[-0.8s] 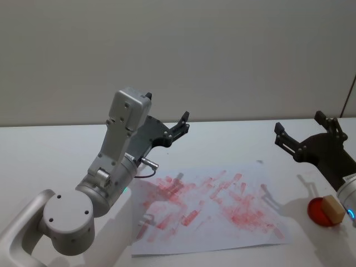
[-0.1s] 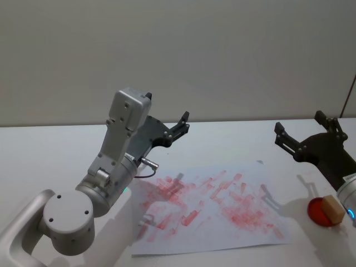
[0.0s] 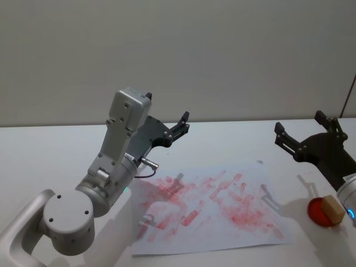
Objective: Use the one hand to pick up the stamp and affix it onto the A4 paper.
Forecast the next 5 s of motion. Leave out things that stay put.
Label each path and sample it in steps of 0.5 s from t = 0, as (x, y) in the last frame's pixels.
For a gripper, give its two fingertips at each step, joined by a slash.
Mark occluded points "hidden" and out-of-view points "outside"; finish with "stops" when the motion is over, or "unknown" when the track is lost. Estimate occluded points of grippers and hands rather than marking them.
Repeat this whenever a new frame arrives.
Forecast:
wooden stamp: (332, 210) (332, 210) (332, 210) (332, 210) (332, 210) (332, 210) (332, 209) (331, 209) (329, 206) (315, 199) (288, 195)
robot's right gripper: (279, 127)/(316, 115) (279, 127)/(317, 116) (308, 159)/(348, 149) (336, 202)/outside (336, 213)/outside (325, 212)/outside (317, 208)/(347, 199) (322, 205)/(335, 201) (324, 204)/(332, 201) (311, 183)/(319, 180) (276, 165)/(283, 161)

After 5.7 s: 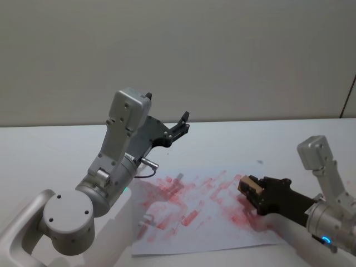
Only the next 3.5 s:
wooden stamp: (250, 189) (249, 197) (249, 197) (250, 166) (277, 141) (312, 155) (326, 186) (326, 200)
robot's right gripper: (244, 185)/(249, 181) (242, 196)/(248, 191) (243, 196)/(248, 191) (242, 165)/(248, 160) (270, 132)/(277, 128) (309, 149)/(317, 146) (321, 183)/(328, 180) (320, 198)/(328, 195)

